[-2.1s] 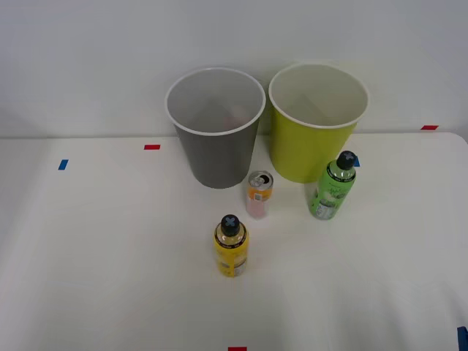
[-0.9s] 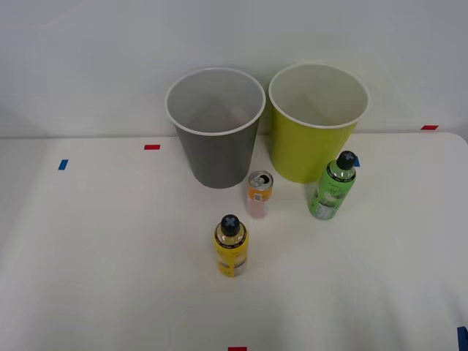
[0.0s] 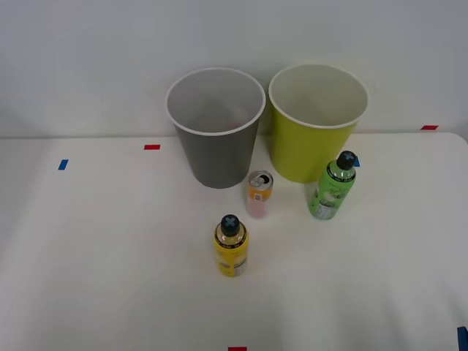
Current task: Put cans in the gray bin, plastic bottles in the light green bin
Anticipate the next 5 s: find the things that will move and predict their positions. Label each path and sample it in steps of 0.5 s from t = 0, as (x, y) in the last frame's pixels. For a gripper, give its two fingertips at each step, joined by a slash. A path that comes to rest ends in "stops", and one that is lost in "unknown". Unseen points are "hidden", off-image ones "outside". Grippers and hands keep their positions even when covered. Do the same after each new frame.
robot's right gripper: (467, 335)/outside (450, 341)/outside (414, 336)/outside (386, 292)/(444, 286) (354, 245)/(404, 240) (334, 211)/(377, 204) (317, 192)/(355, 183) (313, 181)/(350, 173) (315, 179)/(352, 172) (311, 176)/(348, 170) (317, 171)/(345, 166)

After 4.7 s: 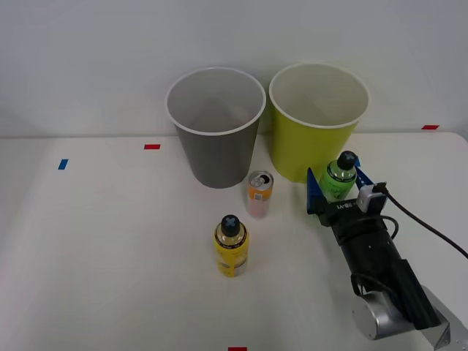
green plastic bottle: (333, 188) (335, 185) (334, 185) (350, 159) (367, 133) (382, 103) (367, 50) (348, 35) (331, 57) (313, 98) (308, 123)
robot's right gripper: (312, 172)/(349, 167) (325, 170)/(339, 167) (328, 170)/(336, 169) (343, 176)/(352, 175) (360, 153)/(369, 152) (375, 80)/(384, 82) (369, 16)/(378, 19) (339, 15)/(349, 17) (333, 17)/(344, 19) (316, 13)/(363, 21) (317, 12)/(364, 21)

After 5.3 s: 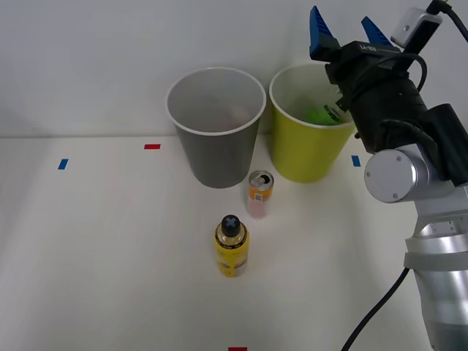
robot's right gripper: (317, 13)/(364, 22) (319, 10)/(365, 21) (341, 13)/(386, 26) (373, 77)/(421, 87) (399, 180)/(460, 183) (424, 259)/outside (427, 302)/outside (431, 321)/outside (422, 338)/outside (422, 339)/outside (420, 340)/outside

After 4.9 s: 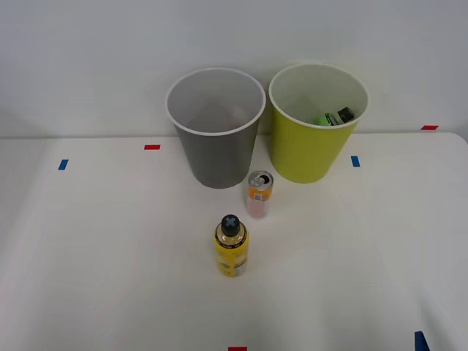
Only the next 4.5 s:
robot's right gripper: (423, 339)/outside (408, 344)/outside (409, 347)/outside stops

